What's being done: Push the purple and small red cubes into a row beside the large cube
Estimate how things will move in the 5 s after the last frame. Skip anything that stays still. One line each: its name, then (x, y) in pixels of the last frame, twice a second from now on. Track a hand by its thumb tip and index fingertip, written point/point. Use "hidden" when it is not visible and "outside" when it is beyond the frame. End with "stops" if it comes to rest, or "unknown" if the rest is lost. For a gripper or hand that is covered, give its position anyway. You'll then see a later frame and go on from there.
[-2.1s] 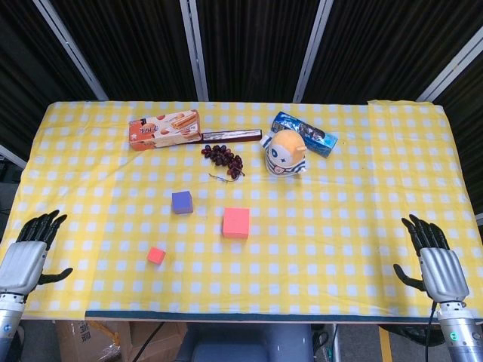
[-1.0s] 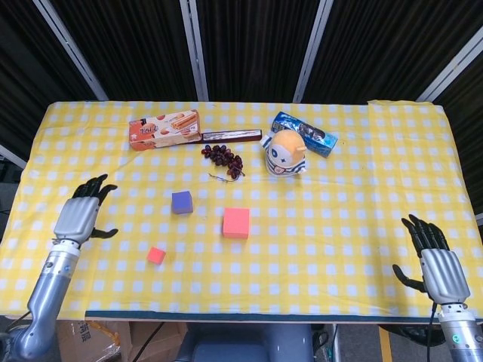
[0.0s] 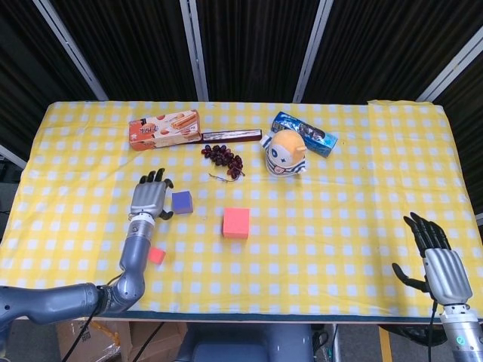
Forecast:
purple cube: (182, 202) (183, 202) (188, 209) (201, 222) (211, 221) (213, 221) (216, 222) stops
left robot hand: (173, 213)/(172, 187) (179, 212)/(179, 192) (184, 218)/(185, 198) (195, 230)/(199, 210) (205, 229)/(209, 210) (208, 228)/(211, 209) (211, 235)/(214, 211) (204, 233)/(209, 204) (196, 234)/(202, 216) (198, 235)/(205, 218) (203, 236)/(209, 220)

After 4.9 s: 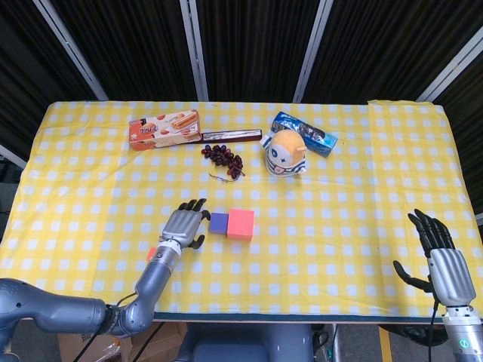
small red cube: (156, 256) (156, 256) (156, 256) (156, 256) (156, 256) (155, 256) (164, 240) (192, 227) (199, 223) stops
left robot hand: (203, 235)/(209, 219) (201, 237)/(208, 220) (174, 253)/(182, 223) (150, 260)/(159, 235) (151, 265)/(159, 243) (153, 262)/(159, 248) (162, 247)/(166, 232) (191, 235)/(194, 219) (199, 230)/(202, 216) (203, 236)/(206, 212) (180, 230)/(183, 219)

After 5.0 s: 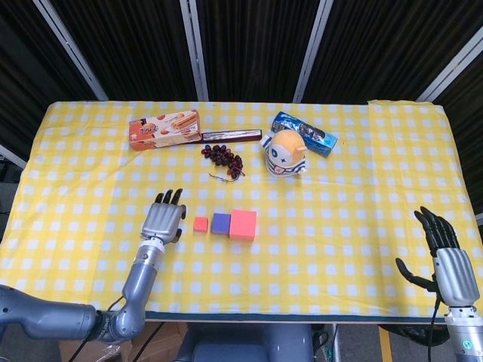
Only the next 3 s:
left robot hand: (180, 230)/(183, 219) (182, 234)/(186, 222) (188, 236)/(191, 224) (192, 236)/(196, 224) (192, 238)/(197, 225) (193, 238)/(197, 226) (184, 236)/(188, 223)

